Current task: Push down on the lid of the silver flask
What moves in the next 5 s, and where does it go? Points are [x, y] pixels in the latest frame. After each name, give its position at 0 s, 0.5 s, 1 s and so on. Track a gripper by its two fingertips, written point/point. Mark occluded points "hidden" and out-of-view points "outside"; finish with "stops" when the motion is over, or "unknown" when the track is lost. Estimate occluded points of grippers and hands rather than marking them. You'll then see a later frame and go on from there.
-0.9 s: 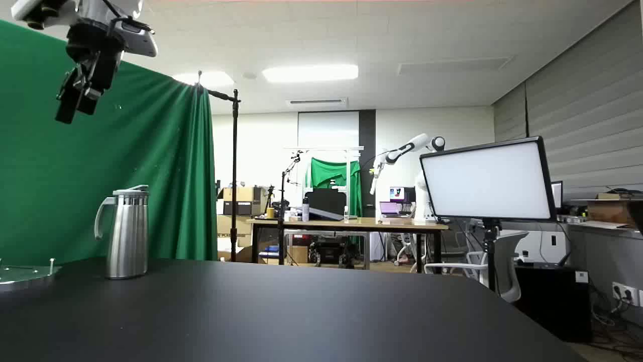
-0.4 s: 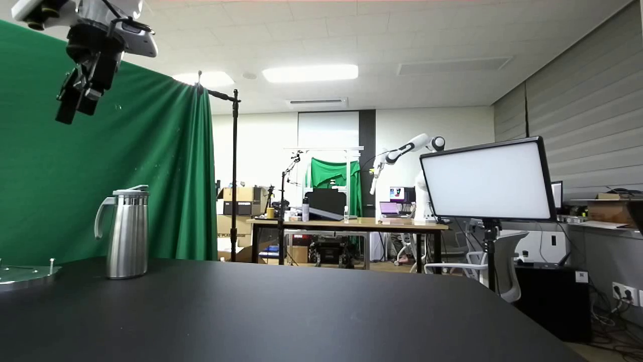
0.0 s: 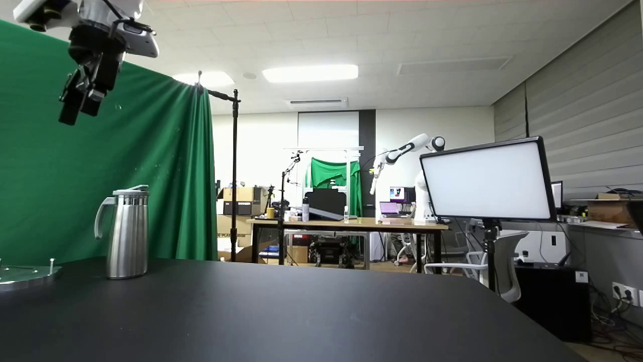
black robot gripper: [66, 124]/[88, 114] [116, 130]/[137, 124] [151, 141]/[161, 139] [147, 147]/[154, 146] [143, 154]/[147, 153] [141, 162]/[143, 162] [143, 173]/[145, 173] [143, 185]/[145, 185] [143, 189]/[145, 189] [140, 183]/[143, 182] [130, 160]/[145, 159]

